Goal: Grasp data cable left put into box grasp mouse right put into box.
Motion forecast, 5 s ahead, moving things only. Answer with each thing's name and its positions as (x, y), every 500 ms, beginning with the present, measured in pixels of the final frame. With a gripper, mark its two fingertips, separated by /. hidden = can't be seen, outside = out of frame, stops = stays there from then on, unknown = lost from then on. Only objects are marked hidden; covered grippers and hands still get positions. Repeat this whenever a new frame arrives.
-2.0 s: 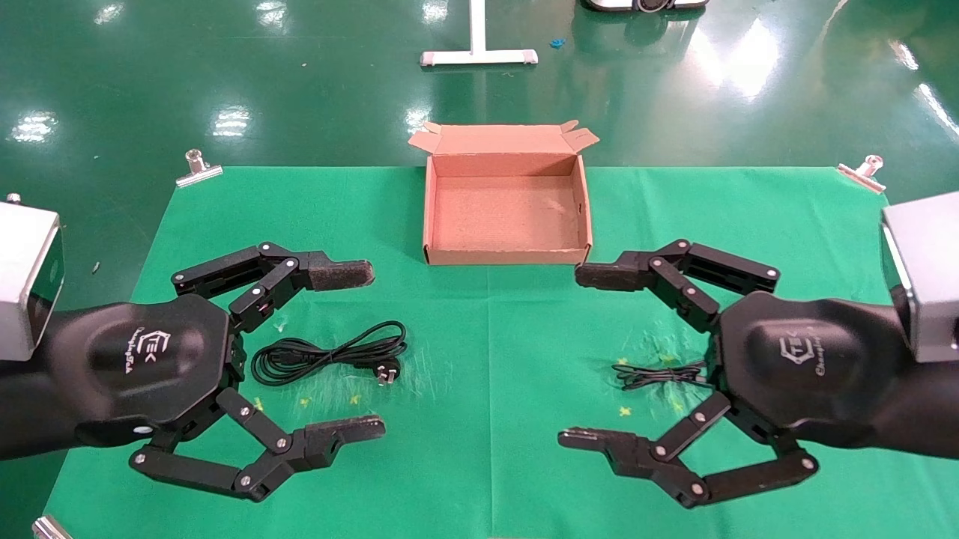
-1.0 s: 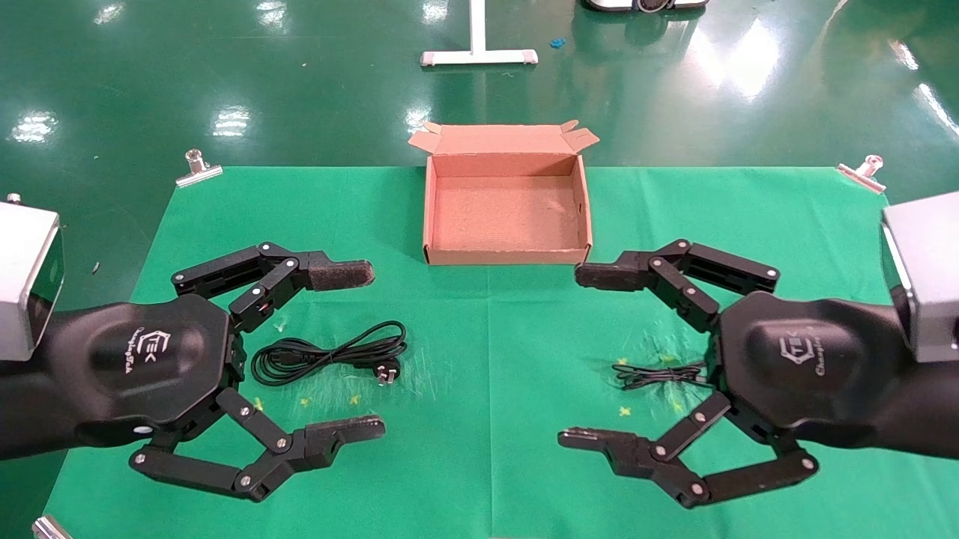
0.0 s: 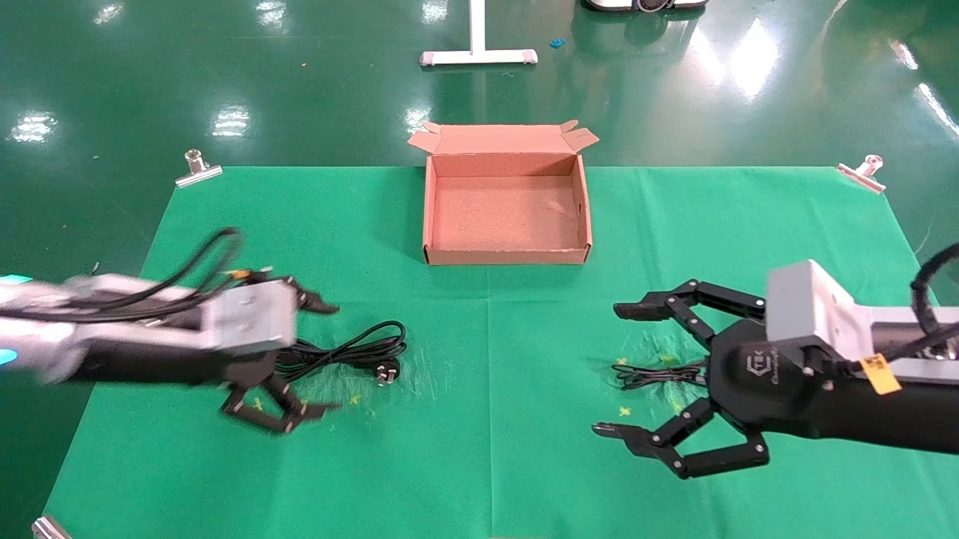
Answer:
black coiled power cable: (330, 353) (330, 353) (330, 353) (330, 353) (330, 353) (330, 353) (330, 353) (330, 353) (330, 351) (331, 338) (347, 316)
robot's left gripper: (342, 416)/(343, 339) (325, 367)/(326, 305) (325, 364)/(325, 305) (325, 362)/(325, 304) (328, 364)/(327, 306) (328, 364)/(327, 306) (328, 364)/(327, 306) (328, 364)/(327, 306) (329, 361)/(329, 310) (332, 350)/(332, 321) (334, 340)/(334, 329)
robot's right gripper: (613, 417)/(627, 327) (629, 409)/(644, 320) (639, 413)/(654, 323) (644, 416)/(659, 327) (667, 430)/(680, 346) (686, 423)/(695, 355) (652, 396)/(663, 337) (651, 388)/(662, 330) (650, 387)/(661, 333) (648, 378)/(655, 341) (648, 365)/(651, 350)

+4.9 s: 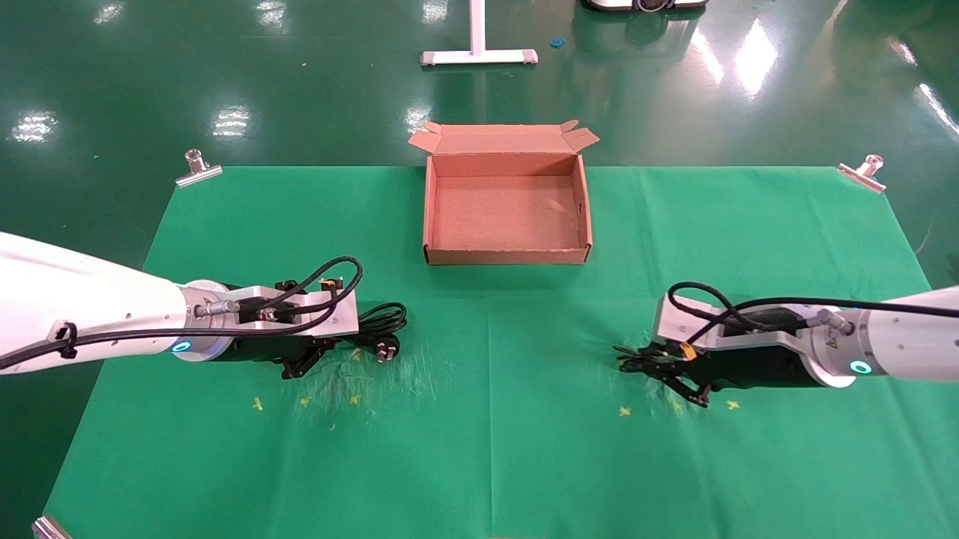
black coiled power cable: (331, 332) (408, 249) (485, 165) (515, 193) (510, 223) stops
black wired mouse: (779, 323) (772, 316) (766, 308) (764, 296) (711, 248) (639, 215) (520, 219) (487, 230) (481, 231) stops
robot's left gripper: (333, 342)/(333, 329) (369, 304)/(369, 296) (469, 194)/(468, 186) (511, 200)/(511, 193) (469, 184)/(468, 169) (327, 143)/(312, 107) (309, 154)/(284, 97) stops
robot's right gripper: (648, 369)/(651, 351) (657, 312)/(659, 307) (700, 231)/(702, 228) (746, 191)/(748, 187) (729, 139)/(732, 135) (665, 99)/(667, 94) (518, 101)/(519, 97) (510, 157)/(511, 154) (513, 161)/(516, 154) (510, 191)/(519, 168) (510, 250)/(532, 201)

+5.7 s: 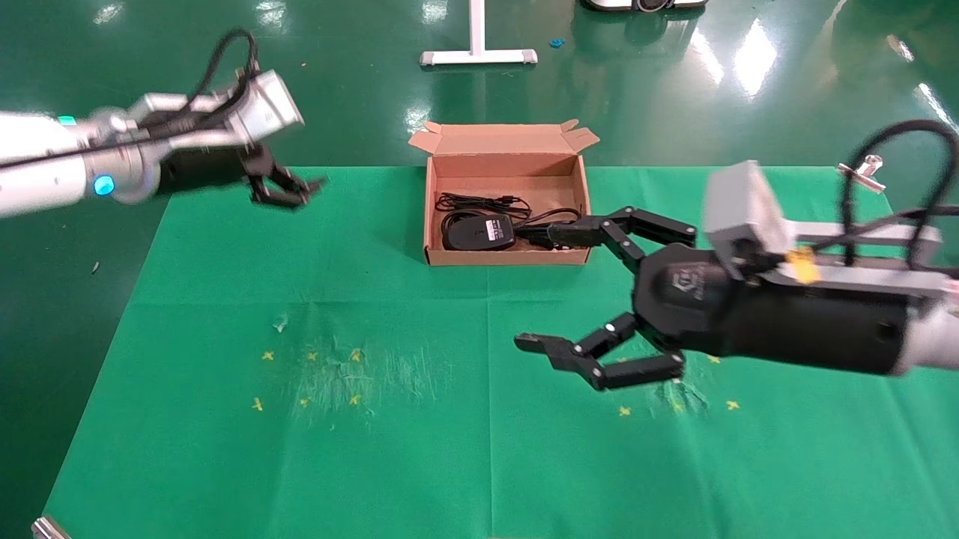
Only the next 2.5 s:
robot's left gripper: (317, 177)/(289, 117) (357, 248)/(331, 192) (393, 303)/(368, 242) (404, 350)/(385, 271) (368, 416)/(361, 294) (361, 425)/(356, 297)
robot's right gripper: (532, 322)/(556, 245) (570, 392)/(585, 284) (587, 419)/(596, 297) stops

